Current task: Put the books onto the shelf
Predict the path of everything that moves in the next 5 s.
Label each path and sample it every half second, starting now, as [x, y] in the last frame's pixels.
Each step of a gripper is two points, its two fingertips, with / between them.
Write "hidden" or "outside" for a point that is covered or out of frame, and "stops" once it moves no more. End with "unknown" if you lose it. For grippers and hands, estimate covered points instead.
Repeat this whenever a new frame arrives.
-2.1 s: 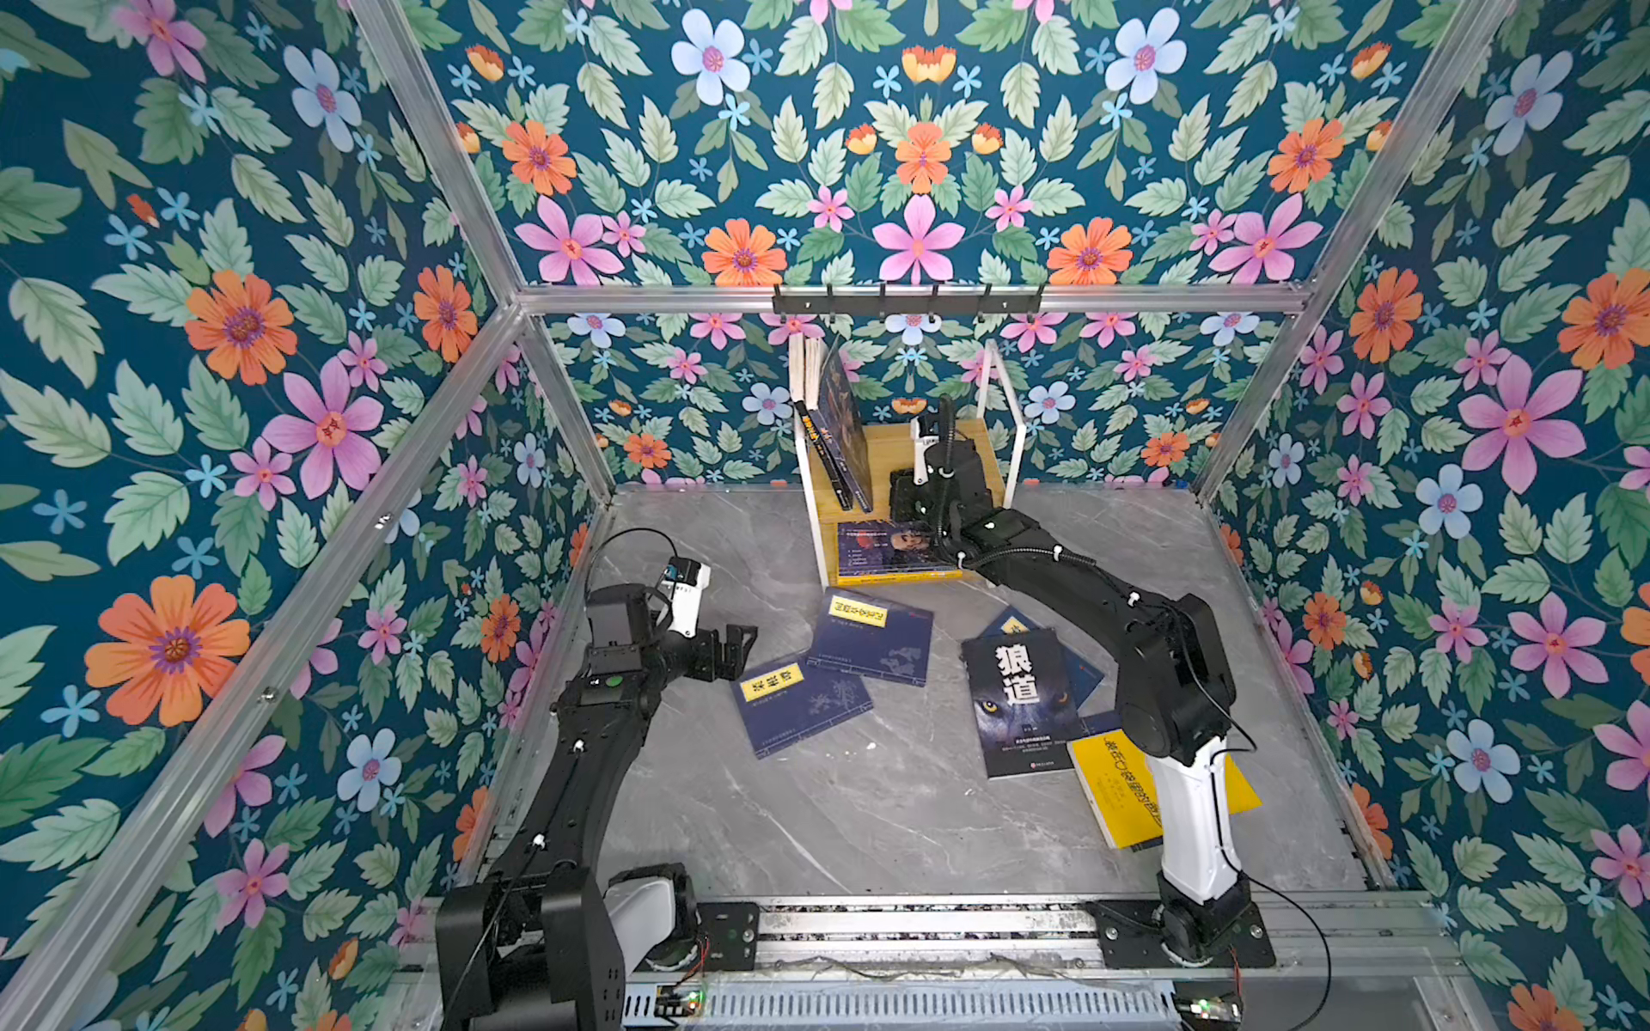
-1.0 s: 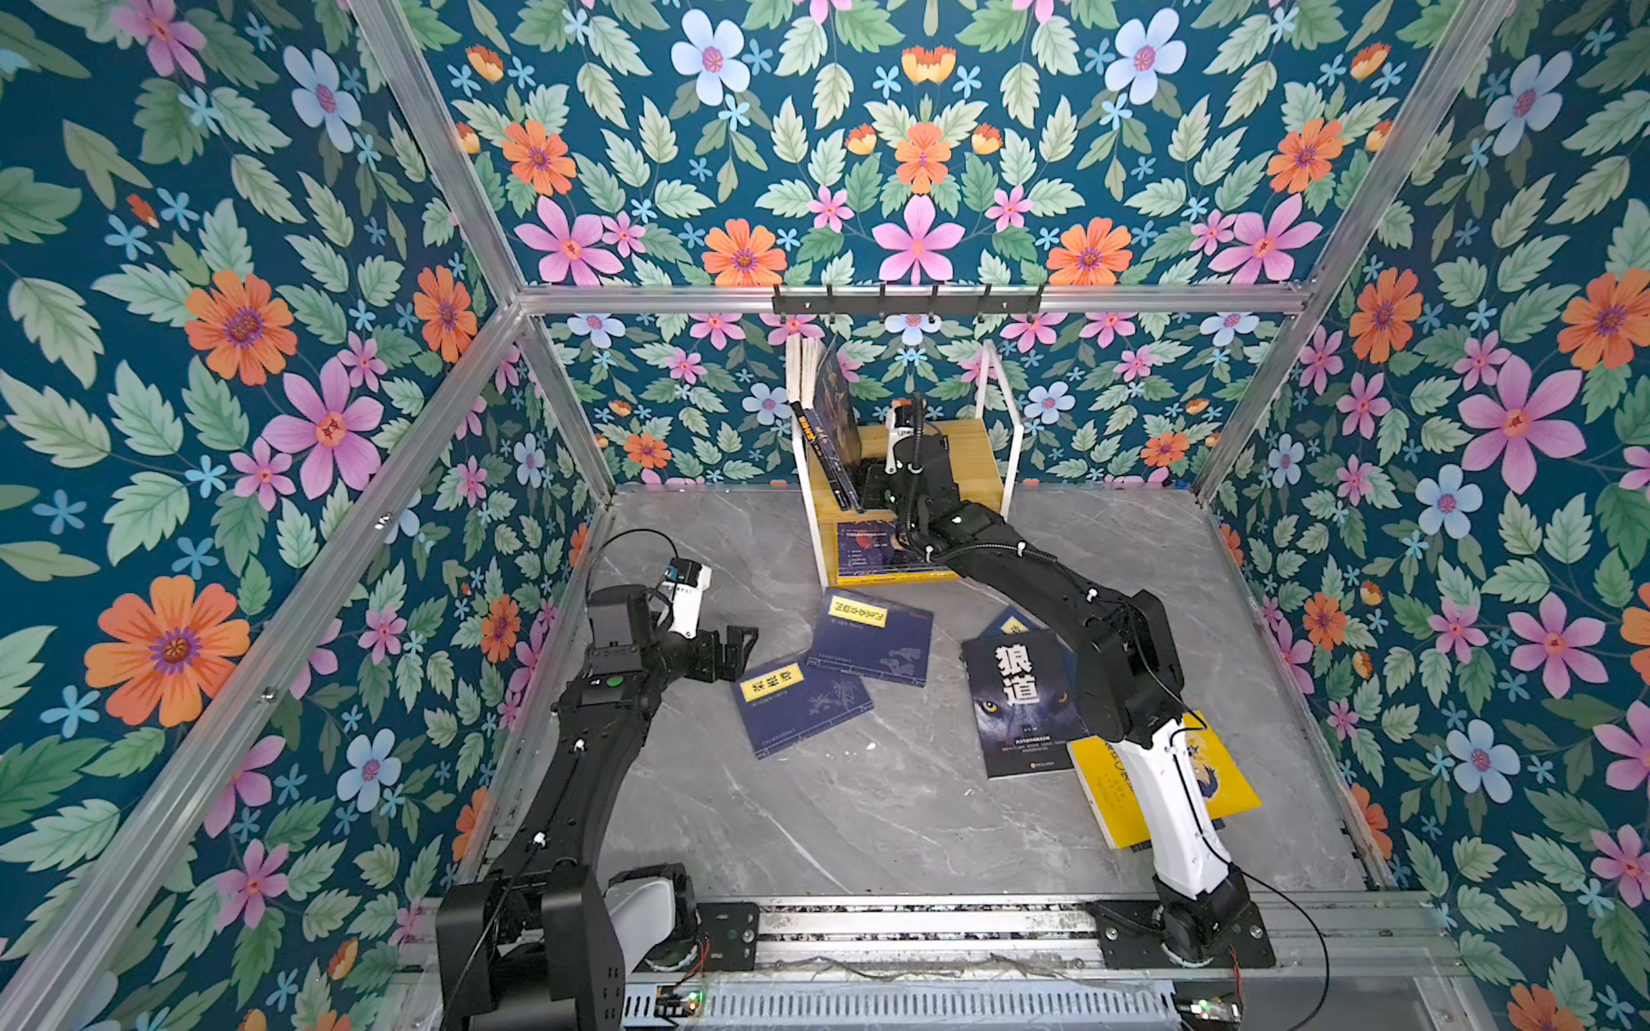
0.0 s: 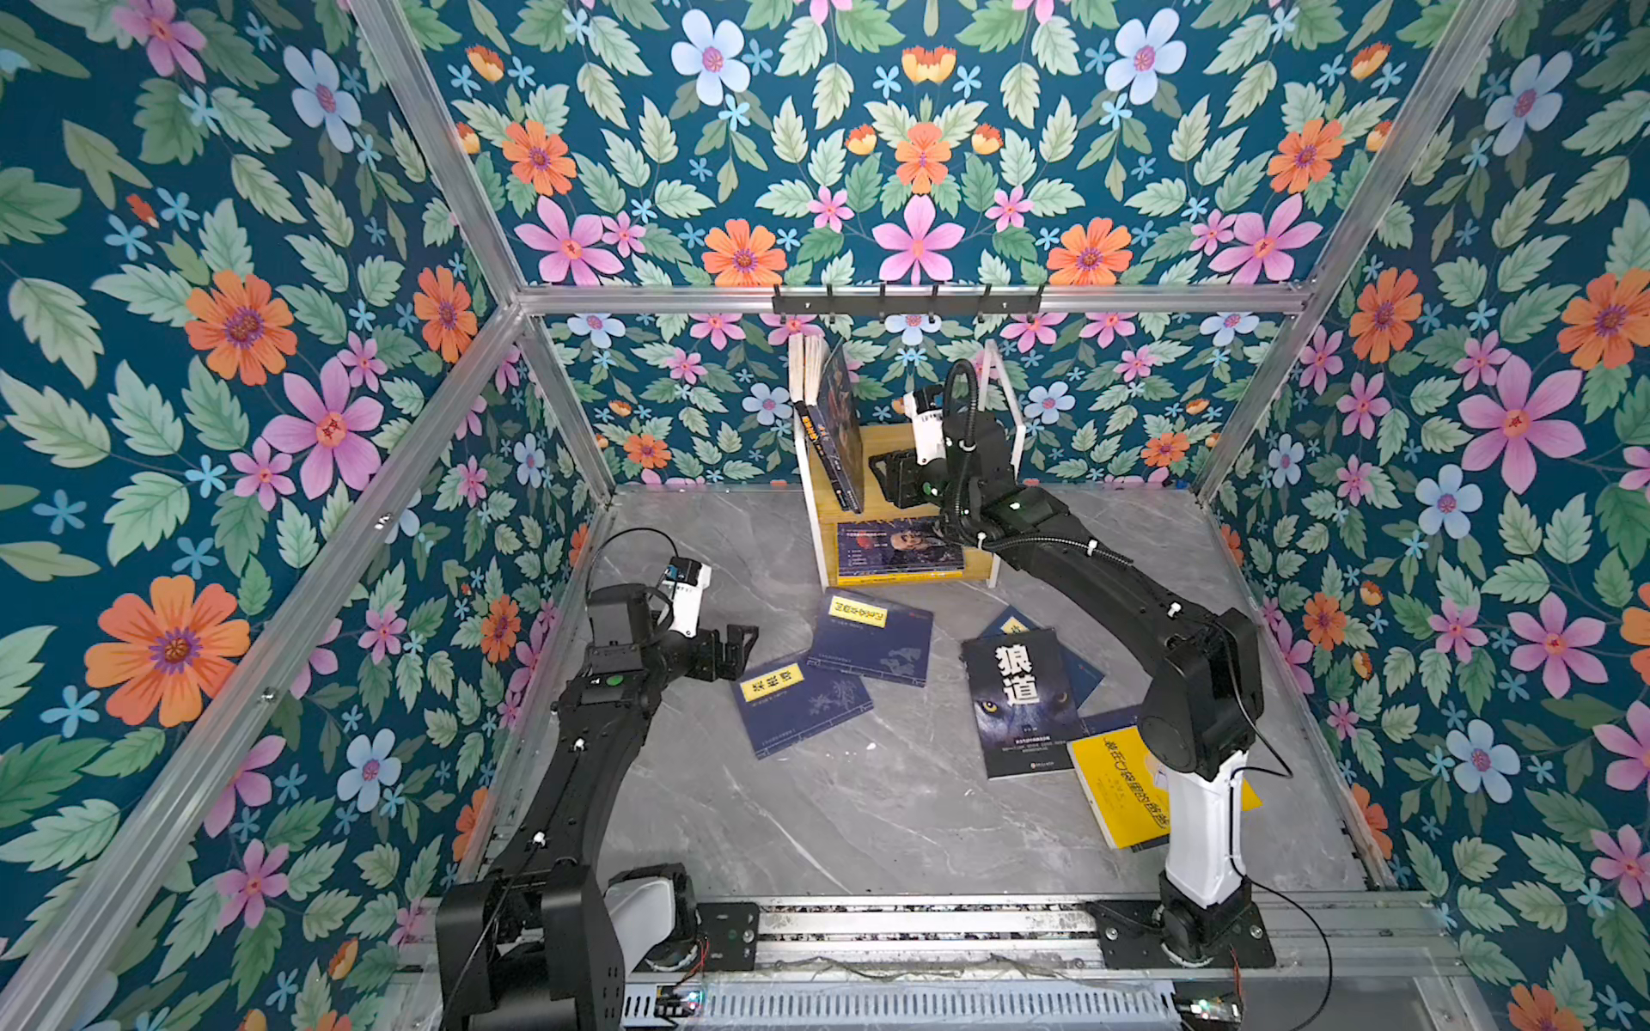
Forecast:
robot's left gripper: [700, 621]/[756, 632] [700, 621]/[756, 632] [700, 621]/[756, 632] [700, 620]/[756, 632] [700, 621]/[756, 632] [700, 621]/[757, 633] [706, 625]/[760, 634] [733, 637]/[778, 631] [758, 619]/[802, 603] [792, 630]/[831, 616] [815, 636]/[847, 622]
robot's right gripper: [871, 460]/[902, 454] [845, 479]/[873, 463] [834, 471]/[858, 456] [833, 470]/[853, 458] [833, 471]/[850, 461] [833, 475]/[850, 464] [874, 537]/[899, 522] [898, 613]/[938, 604] [901, 631]/[949, 637] [900, 641]/[940, 654] [879, 635]/[917, 647]

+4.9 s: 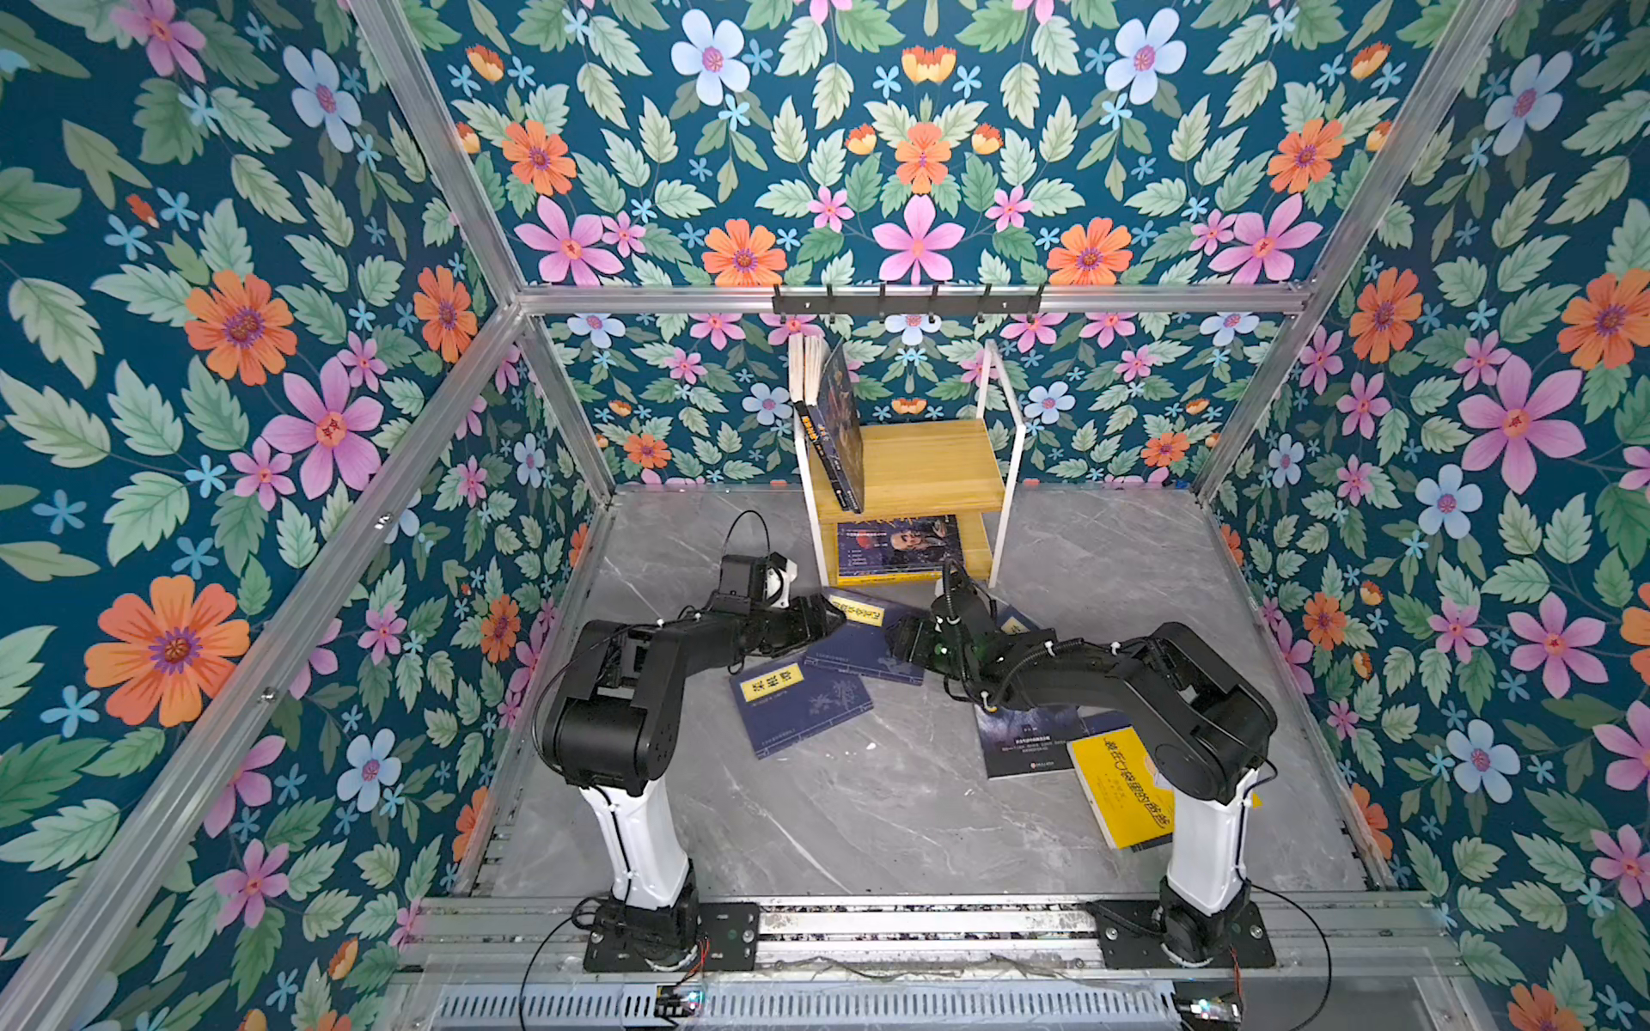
blue book with yellow label: [866, 637] [862, 638] [859, 638] [864, 632] [868, 625] [858, 617] [866, 618] [887, 606] [906, 570] [907, 555] [906, 544]
robot's left gripper: [809, 633]/[843, 619] [822, 632]/[844, 621] [832, 631]/[834, 630] [837, 620]/[839, 619] [843, 621]/[846, 619] [845, 621]/[848, 619] [836, 616]/[846, 610] [791, 595]/[822, 582] [737, 615]/[789, 616] [705, 620]/[760, 618] [708, 619]/[762, 618]
robot's right gripper: [888, 635]/[926, 648] [872, 642]/[910, 653] [882, 660]/[924, 668] [867, 677]/[915, 658] [861, 688]/[902, 645] [846, 679]/[878, 636] [871, 652]/[873, 649] [905, 642]/[906, 639] [930, 605]/[931, 602] [923, 569]/[923, 566] [914, 561]/[915, 558]

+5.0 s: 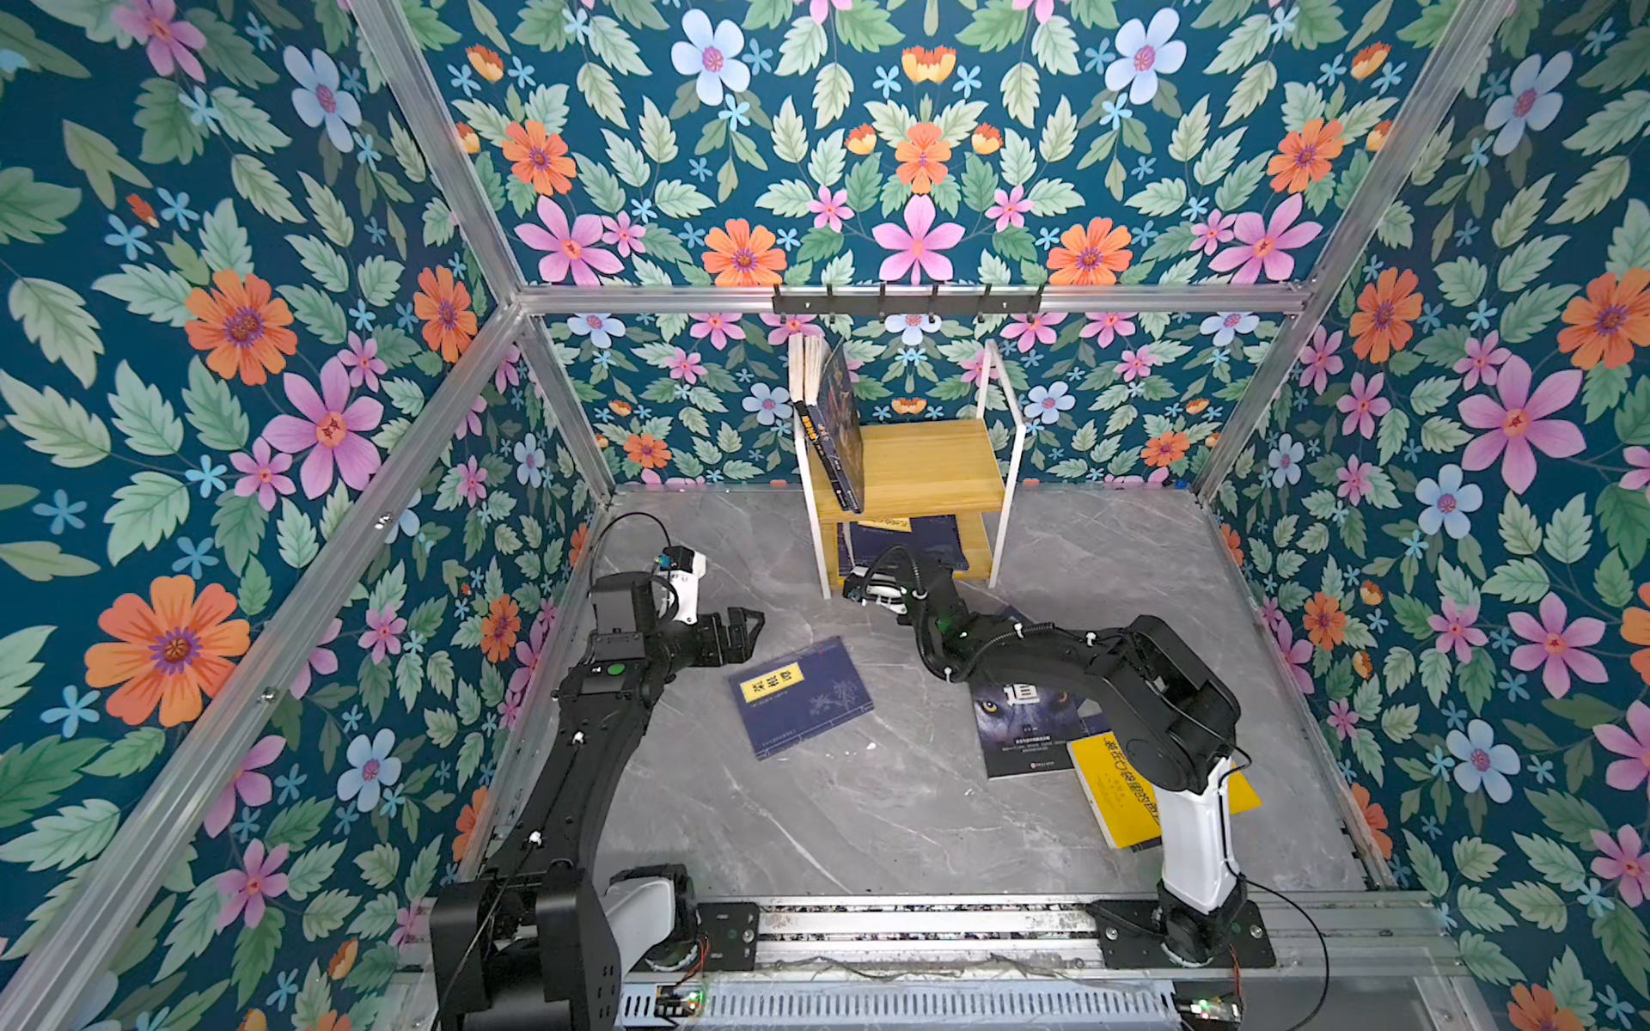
robot's left gripper: [708, 619]/[762, 618] [710, 620]/[764, 618] [712, 622]/[766, 621] [712, 622]/[766, 621] [712, 623]/[766, 622] [713, 623]/[766, 623] [713, 624]/[766, 624] [713, 624]/[766, 623] [713, 624]/[766, 624] [707, 641]/[759, 633] [717, 697]/[761, 673]
robot's right gripper: [914, 564]/[914, 561] [912, 577]/[912, 574] [903, 568]/[903, 565] [898, 595]/[904, 562] [886, 591]/[892, 561] [889, 577]/[894, 556] [891, 578]/[896, 558] [892, 570]/[897, 554] [891, 567]/[895, 553] [884, 621]/[893, 596] [869, 702]/[882, 667]

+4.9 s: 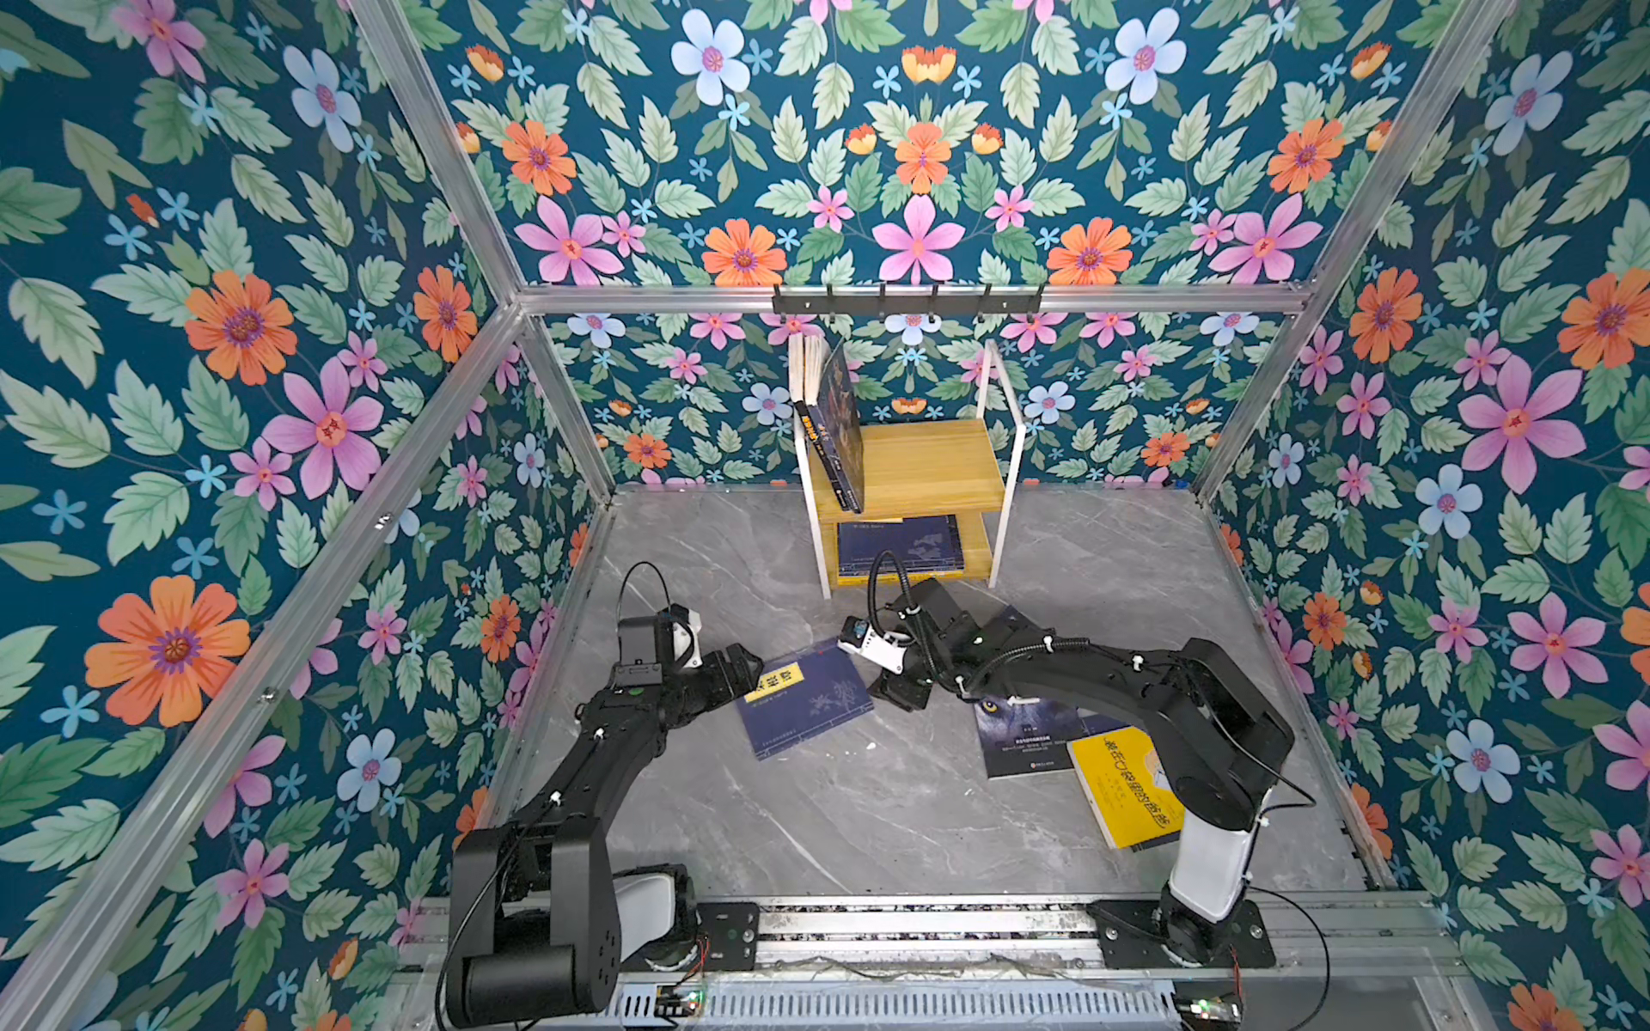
blue book with yellow label: [802, 696] [797, 696] [786, 693] [784, 685] [789, 675] [796, 670] [801, 671] [804, 673] stops
robot's left gripper: [715, 687]/[761, 665] [726, 714]/[762, 688] [730, 704]/[761, 681] [739, 691]/[756, 677] [754, 687]/[771, 670] [756, 688]/[777, 667] [755, 677]/[772, 663] [764, 667]/[766, 666] [766, 665]/[768, 663] [767, 665]/[770, 663] [734, 647]/[760, 631]
robot's right gripper: [871, 692]/[883, 656] [860, 729]/[872, 694] [840, 725]/[852, 692] [842, 724]/[854, 691] [844, 724]/[858, 692] [845, 728]/[860, 696] [858, 720]/[875, 685] [857, 716]/[875, 681] [861, 724]/[879, 684] [831, 714]/[845, 675] [845, 682]/[846, 678]

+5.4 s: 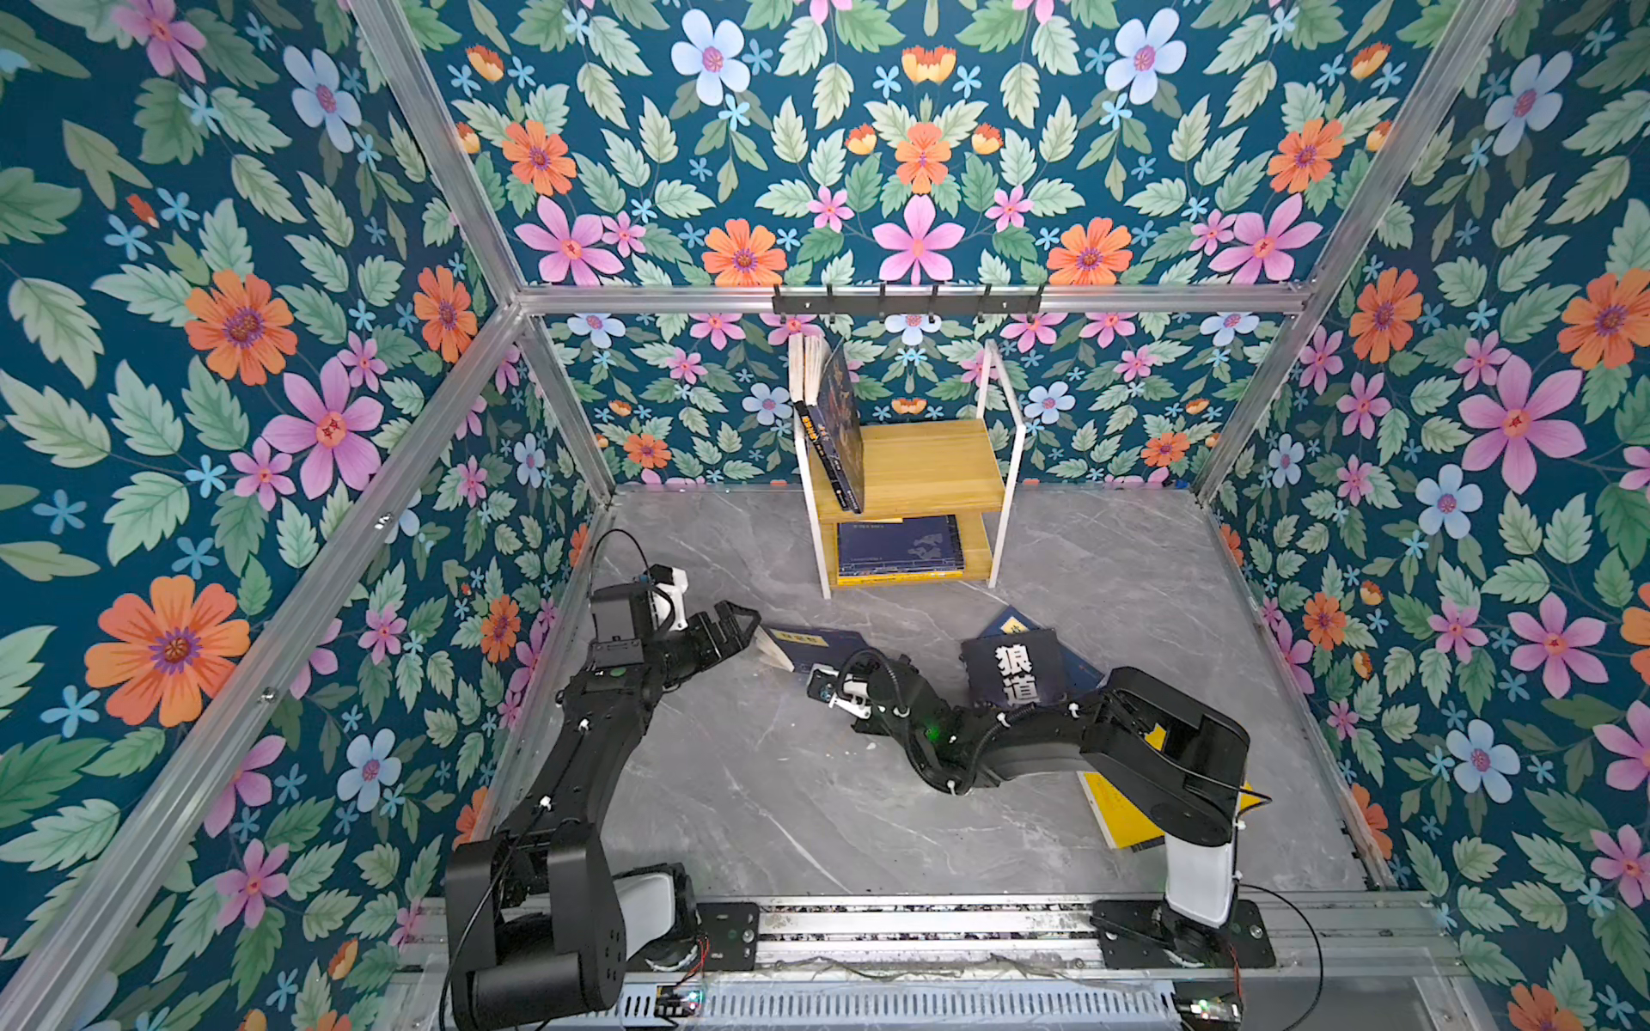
blue book with yellow label: [817, 655] [818, 651] [820, 648] [827, 651] [845, 654] [890, 626] [927, 577] [928, 549] [912, 550] stops
robot's left gripper: [713, 641]/[757, 616] [770, 628]/[796, 607] [778, 638]/[801, 614] [783, 632]/[785, 630] [748, 636]/[775, 619] [707, 627]/[756, 612] stops
robot's right gripper: [853, 669]/[854, 665] [855, 648]/[857, 644] [850, 673]/[851, 669] [849, 676]/[850, 671] [862, 675]/[863, 671] [915, 640]/[916, 636] [957, 588]/[957, 584] [949, 561]/[950, 557] [933, 573]/[934, 569] [927, 574]/[928, 570] [922, 557]/[923, 553]

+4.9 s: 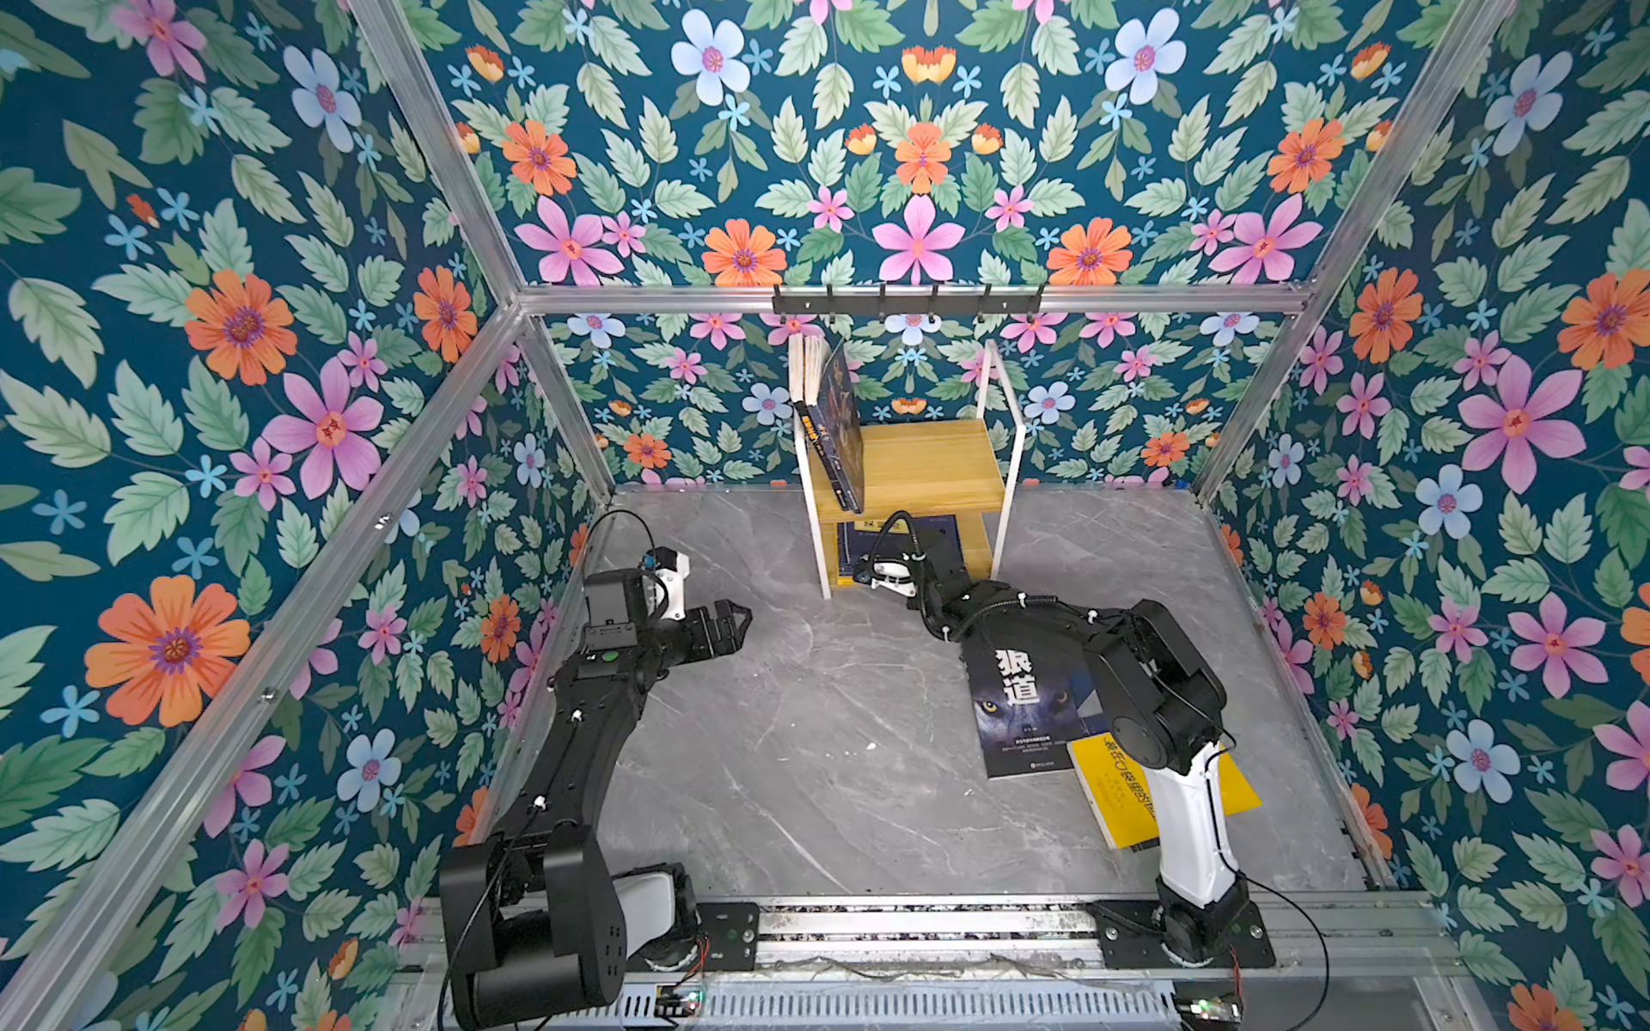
robot's right gripper: [923, 559]/[923, 555] [918, 553]/[918, 550] [915, 555]/[915, 551] [915, 584]/[919, 556] [893, 589]/[896, 564] [894, 587]/[896, 568] [899, 579]/[900, 566] [901, 567]/[902, 557] [899, 561]/[901, 552] [899, 562]/[901, 551] [938, 597]/[955, 574]

